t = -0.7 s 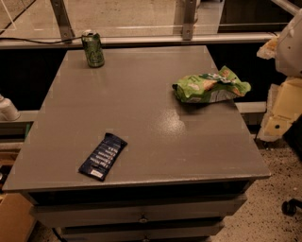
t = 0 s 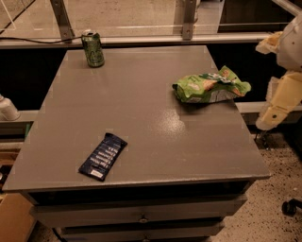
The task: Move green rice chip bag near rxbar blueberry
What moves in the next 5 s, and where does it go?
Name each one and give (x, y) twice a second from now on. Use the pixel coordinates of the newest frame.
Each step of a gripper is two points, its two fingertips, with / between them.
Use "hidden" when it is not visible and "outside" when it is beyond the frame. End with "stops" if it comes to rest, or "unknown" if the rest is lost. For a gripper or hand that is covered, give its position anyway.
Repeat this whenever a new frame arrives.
green rice chip bag: (211, 87) (211, 87) (211, 87) (211, 88) (209, 88) (206, 91) (193, 93) (173, 100) (153, 116) (139, 130) (134, 132)
robot gripper: (260, 127)/(257, 49) (239, 116)/(243, 51) (221, 110)/(228, 58) (209, 104)/(216, 67) (204, 91)/(208, 77) (205, 84)/(207, 78) (193, 84)/(195, 78) (174, 90)/(175, 84) (155, 106)/(155, 101) (140, 121)/(140, 115) (134, 128)/(134, 122)

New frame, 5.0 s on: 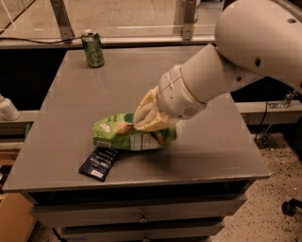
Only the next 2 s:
robot gripper: (134, 128)/(134, 122) (139, 141)/(134, 112) (155, 152)/(144, 95) (178, 151)/(168, 77) (209, 130)/(209, 63)

